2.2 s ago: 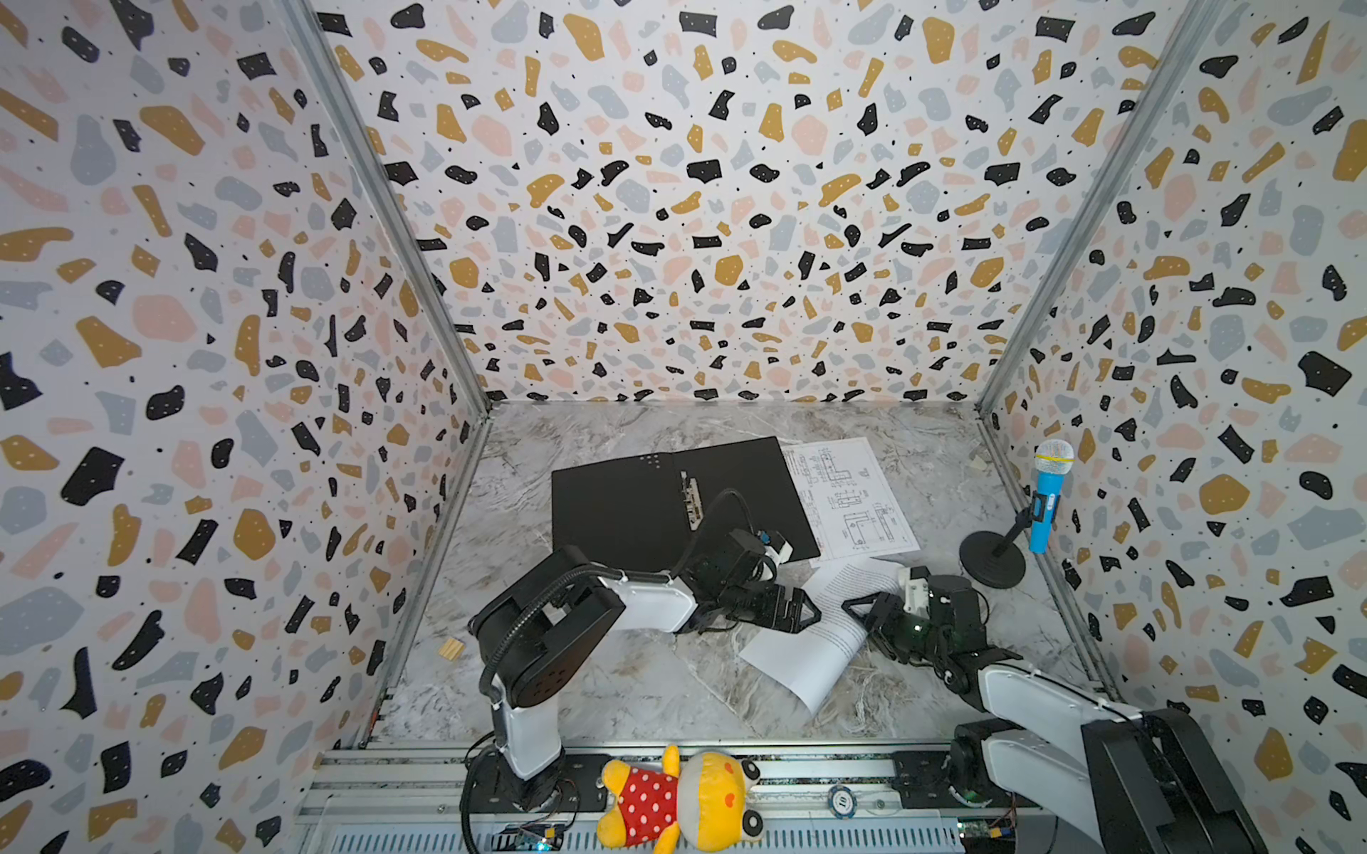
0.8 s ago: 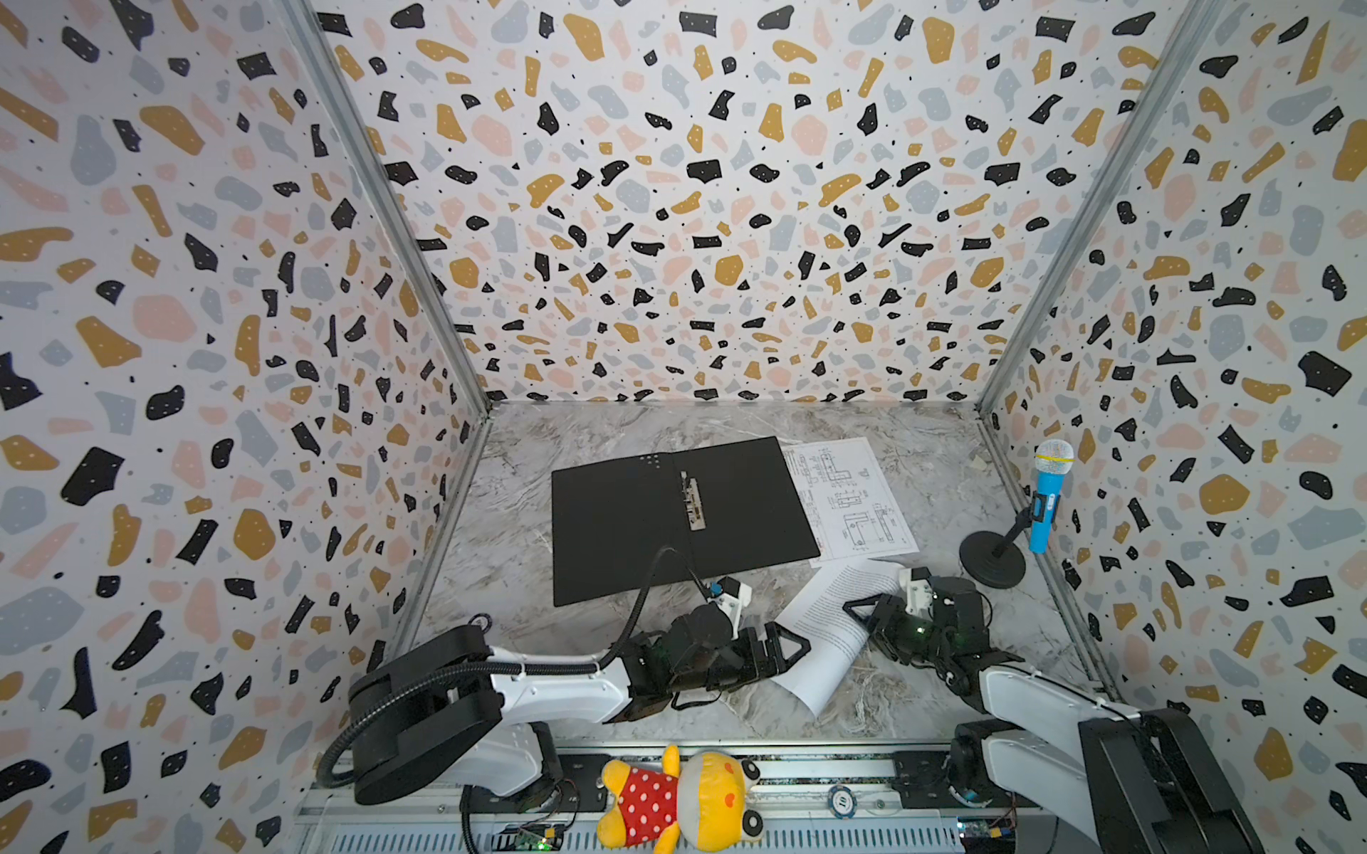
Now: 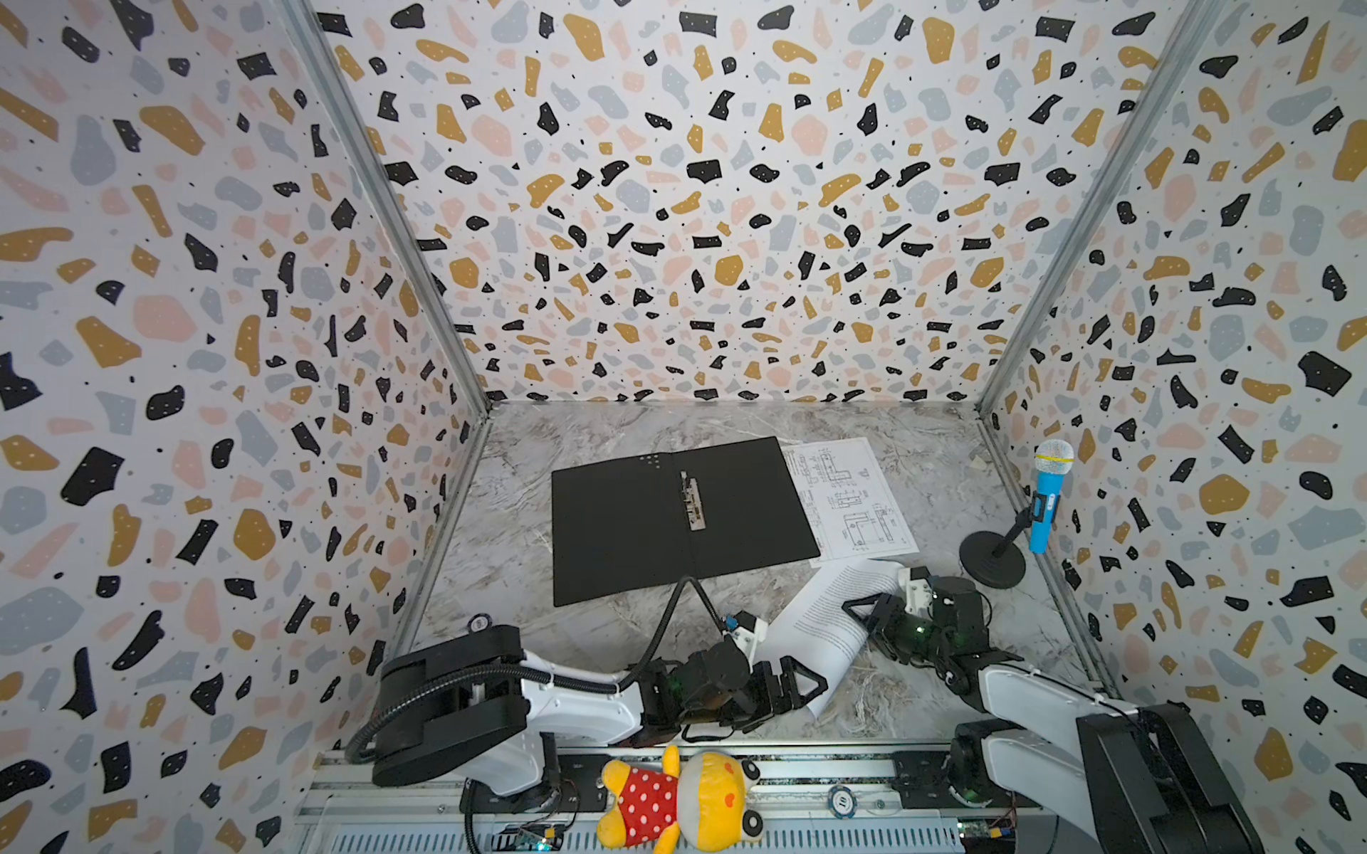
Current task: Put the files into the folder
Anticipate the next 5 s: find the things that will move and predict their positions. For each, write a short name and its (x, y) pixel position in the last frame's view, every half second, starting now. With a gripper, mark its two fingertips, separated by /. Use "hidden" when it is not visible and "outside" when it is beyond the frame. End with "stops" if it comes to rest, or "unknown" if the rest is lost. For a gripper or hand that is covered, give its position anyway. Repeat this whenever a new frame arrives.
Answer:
white sheet with printed text: (824, 626) (824, 626) (824, 626) (829, 627) (831, 628) (829, 628) (829, 628) (829, 628) (829, 621) (833, 591) (796, 511)
robot's left gripper: (793, 701)/(826, 681) (799, 695)/(828, 672) (803, 684)/(824, 661) (810, 684)/(820, 670) (812, 680)/(819, 669) (805, 679)/(810, 670) (802, 675)/(805, 671) (798, 671)/(799, 669) (800, 661)/(800, 660) (812, 605)/(812, 604) (794, 451)/(794, 451)
robot's right gripper: (845, 605)/(857, 621) (846, 607)/(858, 623) (847, 607)/(859, 625) (848, 609)/(860, 627) (849, 610)/(861, 629) (850, 613)/(863, 633) (852, 613)/(866, 636) (856, 610)/(869, 636) (863, 608)/(876, 637) (871, 579)/(883, 609) (875, 522)/(887, 549)

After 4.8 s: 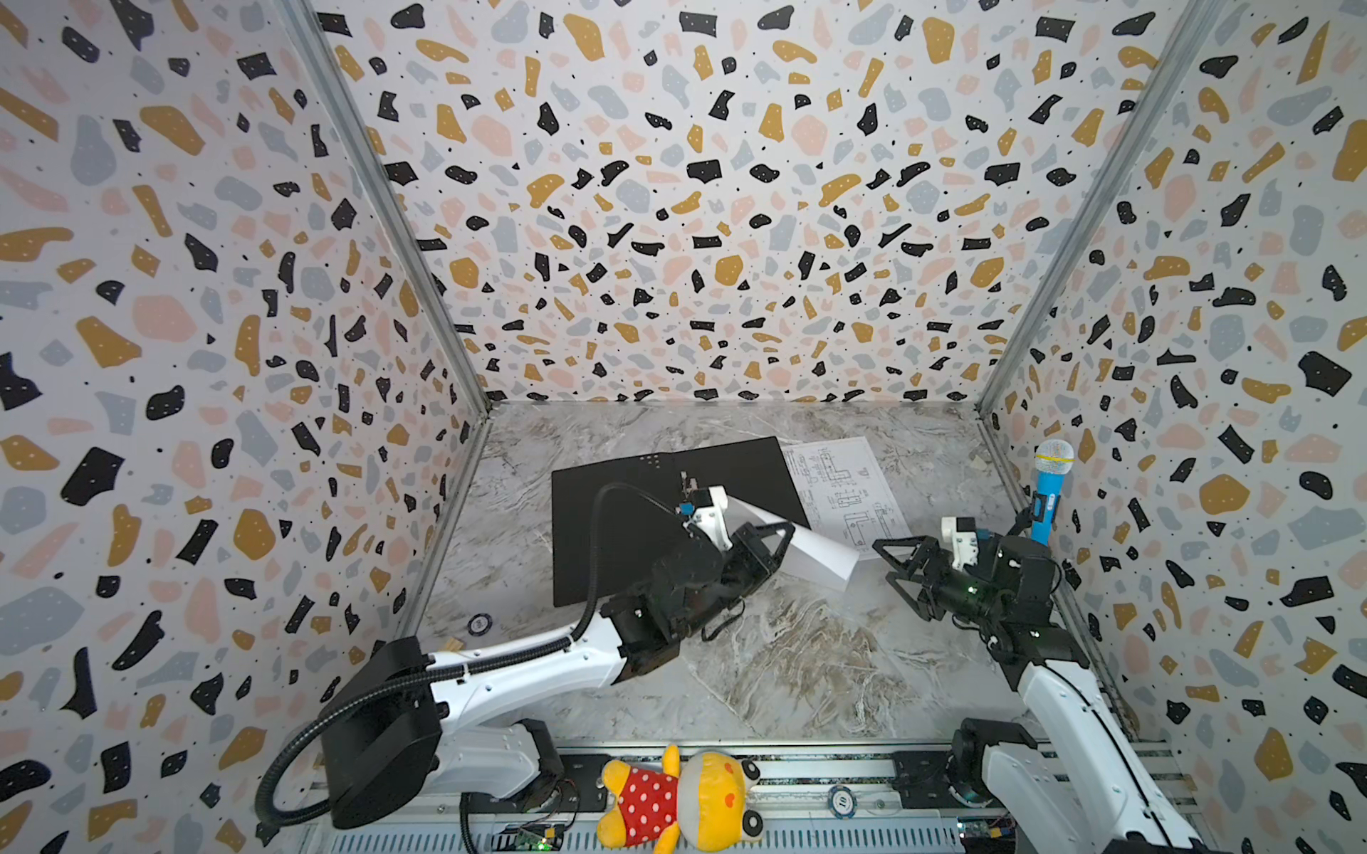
white sheet with printed text: (803, 547) (786, 457) (816, 508) (816, 516) (813, 522) (805, 522) (799, 522) (794, 519) (794, 509) (783, 499) (764, 494)
robot's left gripper: (790, 521)/(791, 520) (787, 413)/(787, 413) (790, 522)/(791, 522) (789, 532)/(790, 532) (784, 544)/(785, 544) (782, 546)/(782, 546) (779, 555)/(780, 554) (779, 565)/(786, 559) (767, 575)/(795, 557) (715, 538)/(749, 522) (651, 540)/(689, 521)
robot's right gripper: (873, 544)/(885, 573) (871, 518)/(885, 545) (862, 536)/(875, 565) (840, 551)/(853, 580) (832, 548)/(841, 570) (833, 532)/(838, 544) (833, 528)/(837, 539) (834, 523)/(836, 527) (835, 514)/(835, 514) (824, 491)/(824, 492) (801, 480)/(801, 480)

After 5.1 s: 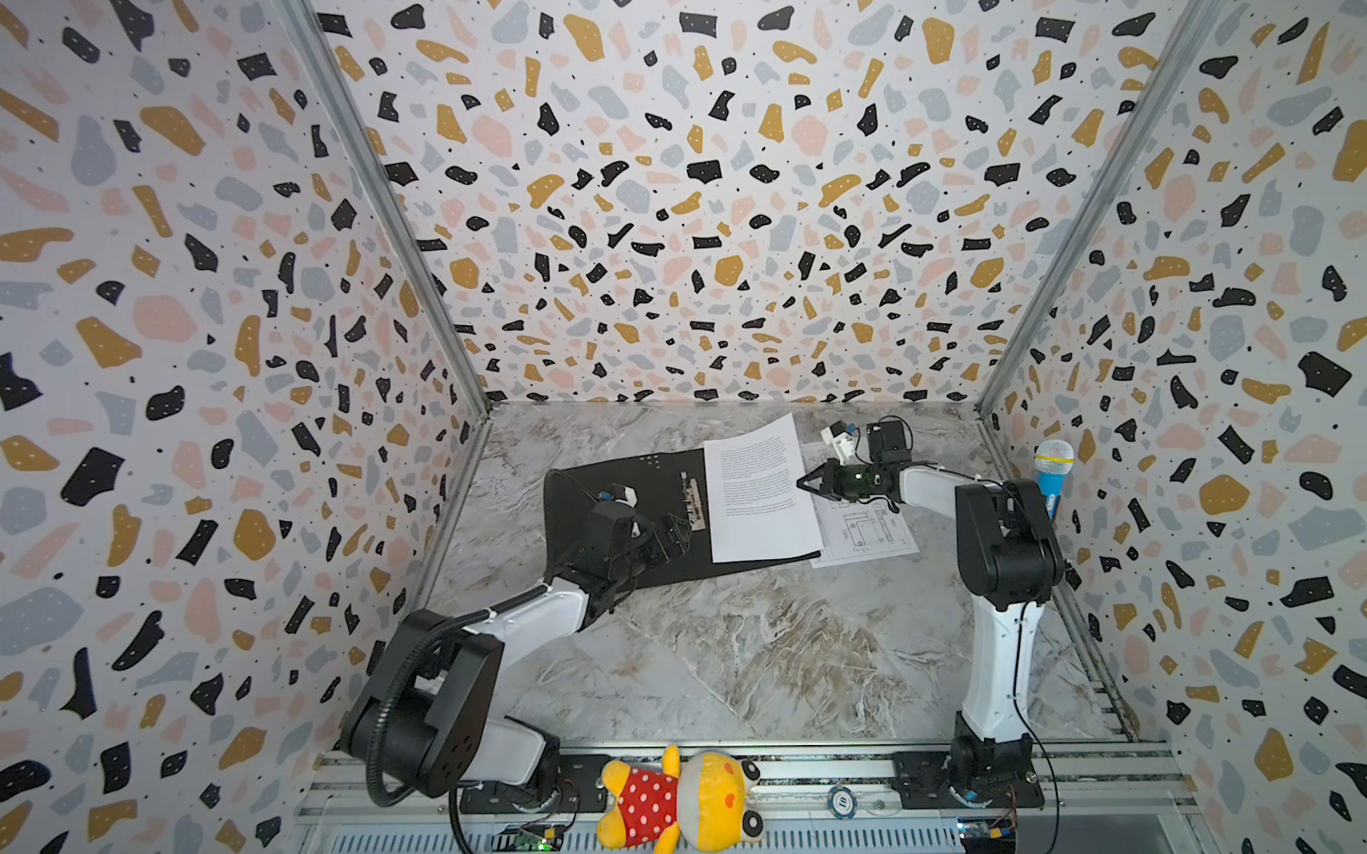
white sheet with printed text: (760, 493) (756, 487) (758, 484) (758, 484) (754, 489) (754, 491) (752, 465) (760, 476) (759, 508) (754, 499) (750, 494)
robot's right gripper: (799, 482)/(799, 482) (793, 476)/(793, 476) (791, 468)/(791, 468) (793, 464)/(793, 464) (792, 471)/(792, 471) (790, 475)/(790, 475) (775, 445)/(775, 445) (784, 474)/(784, 474) (804, 505)/(804, 505) (794, 516)/(795, 516) (788, 483)/(788, 483)

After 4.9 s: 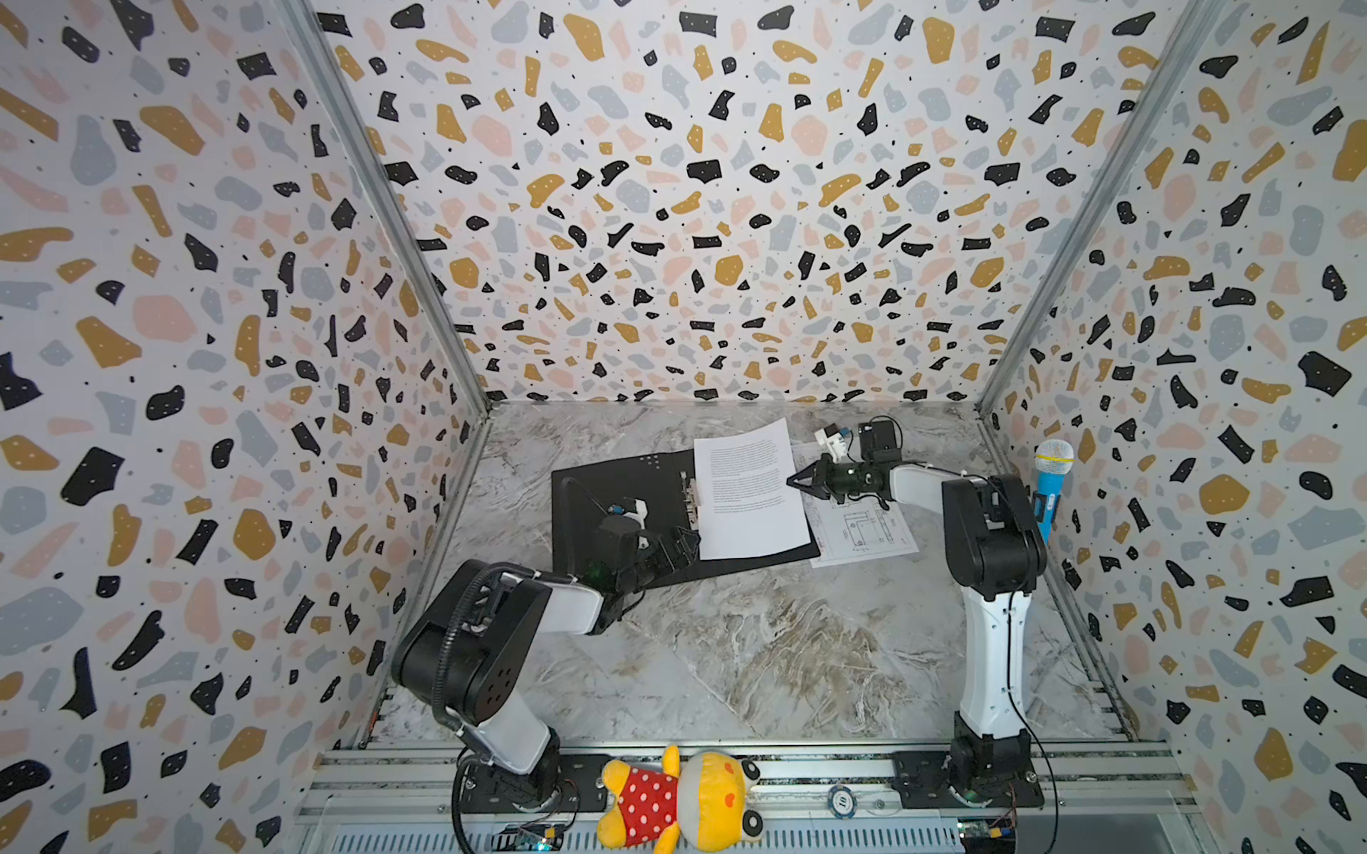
white sheet with technical drawing: (850, 500) (850, 500) (850, 500) (850, 500) (850, 500) (850, 500) (850, 500) (855, 509) (863, 523) (878, 546) (882, 553)
robot's left gripper: (663, 553)/(697, 536) (664, 551)/(699, 536) (665, 550)/(700, 535) (665, 550)/(700, 535) (665, 550)/(700, 535) (659, 551)/(696, 536) (664, 520)/(704, 508) (670, 522)/(712, 512) (671, 521)/(713, 511) (685, 525)/(727, 518) (777, 484)/(819, 489)
robot's right gripper: (789, 481)/(789, 482) (786, 493)/(786, 494) (784, 488)/(785, 488) (785, 492)/(785, 492) (781, 484)/(792, 490) (789, 476)/(810, 484) (838, 483)/(867, 491) (841, 490)/(872, 499) (853, 512)/(884, 523) (866, 552)/(899, 567) (902, 548)/(935, 570)

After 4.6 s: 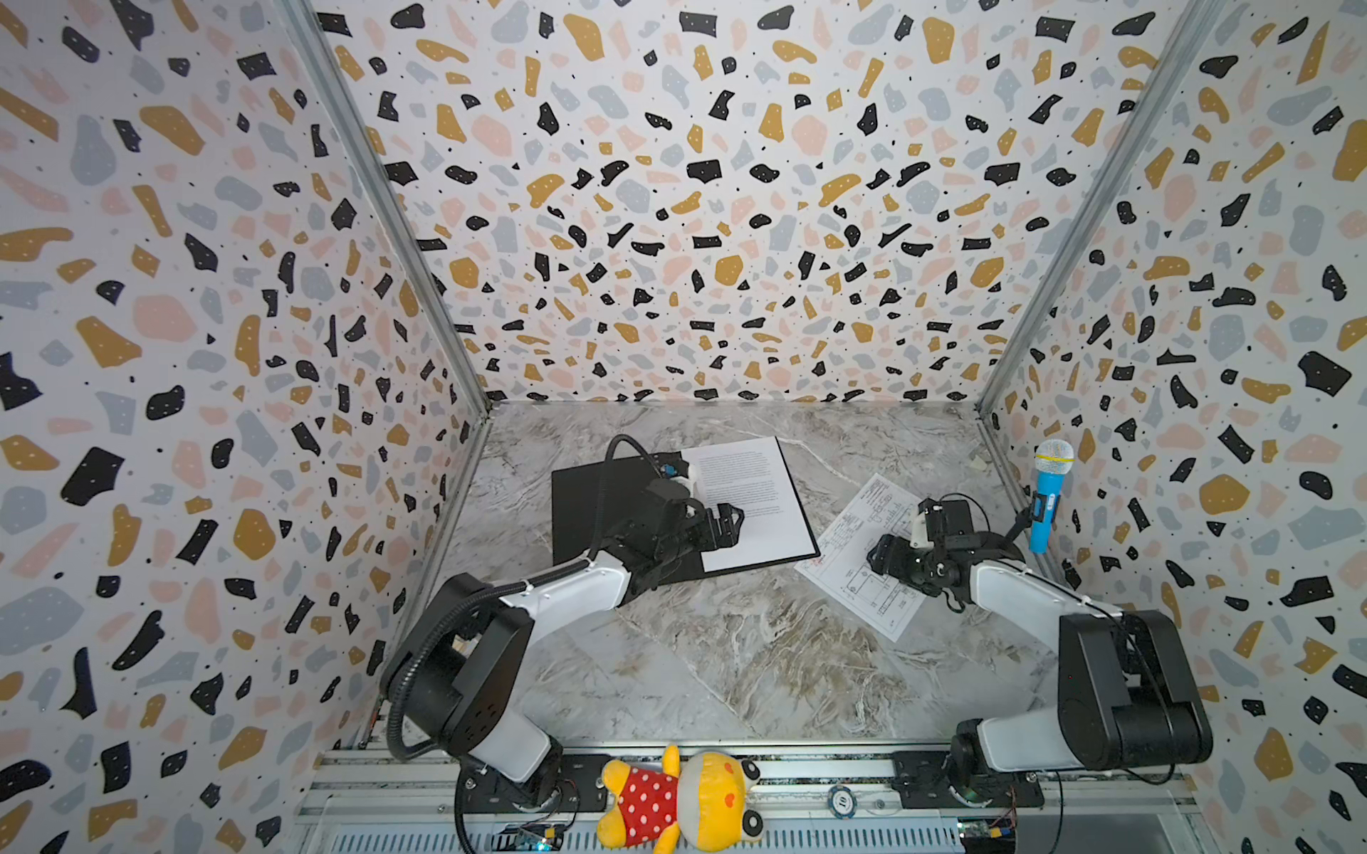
robot's left gripper: (702, 517)/(744, 513) (802, 482)/(845, 490) (839, 498)/(881, 511) (840, 511)/(879, 524) (840, 527)/(879, 540) (836, 529)/(875, 542) (838, 520)/(878, 534) (842, 529)/(880, 543) (841, 531)/(880, 544) (831, 526)/(871, 538) (828, 523)/(869, 535)
robot's right gripper: (871, 552)/(903, 567) (908, 557)/(942, 581) (914, 571)/(948, 603) (921, 566)/(950, 598) stops

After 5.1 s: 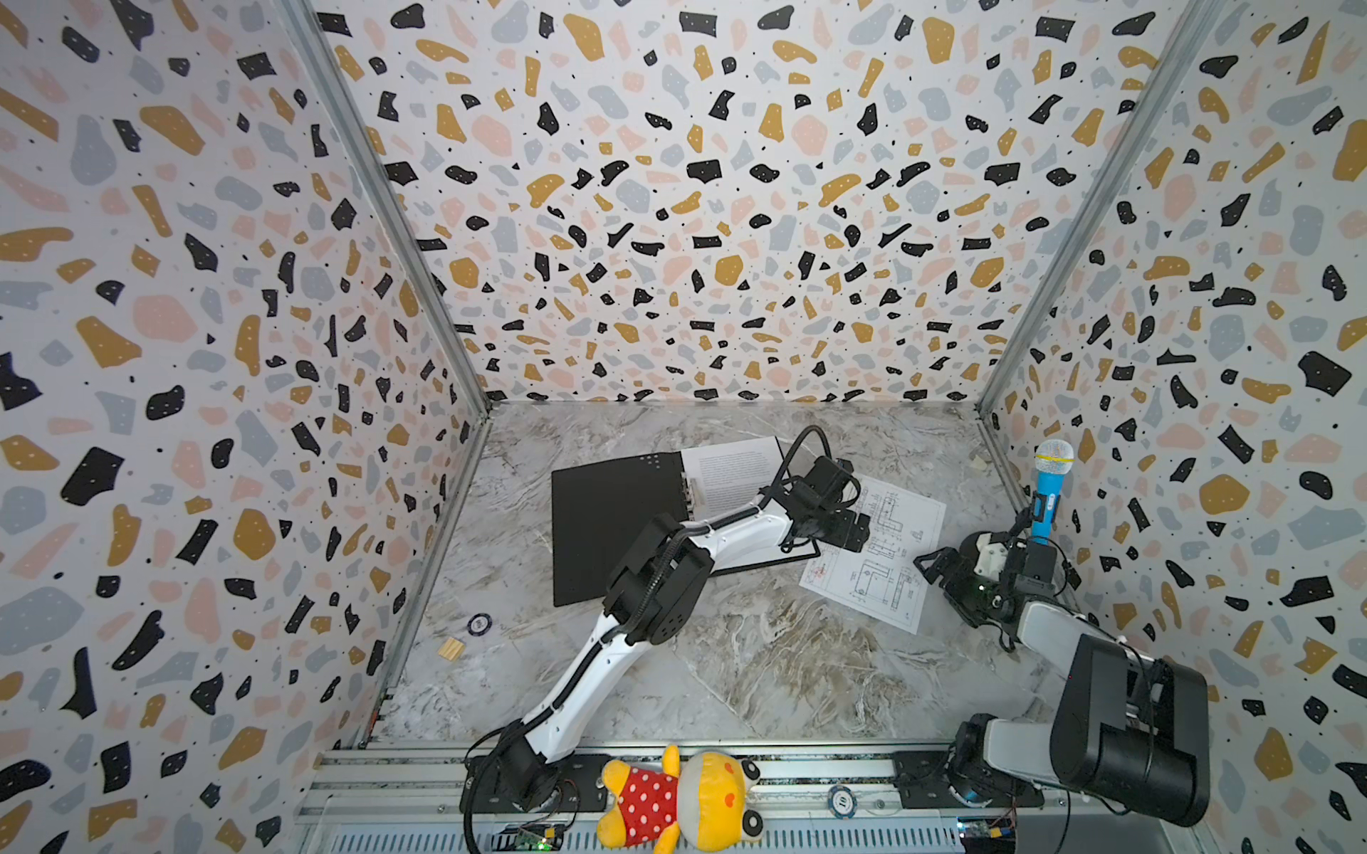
robot's left gripper: (828, 521)/(869, 533) (826, 522)/(866, 534) (833, 526)/(873, 538) (848, 533)/(885, 541) (854, 539)/(889, 543) (855, 540)/(890, 544) (855, 541)/(890, 546) (854, 542)/(890, 547) (847, 557)/(884, 558) (835, 607)/(865, 593) (858, 625)/(878, 603)
robot's right gripper: (920, 558)/(948, 587) (916, 553)/(944, 581) (909, 549)/(935, 575) (904, 547)/(927, 573) (899, 547)/(920, 571) (893, 553)/(912, 574) (894, 562)/(909, 580) stops

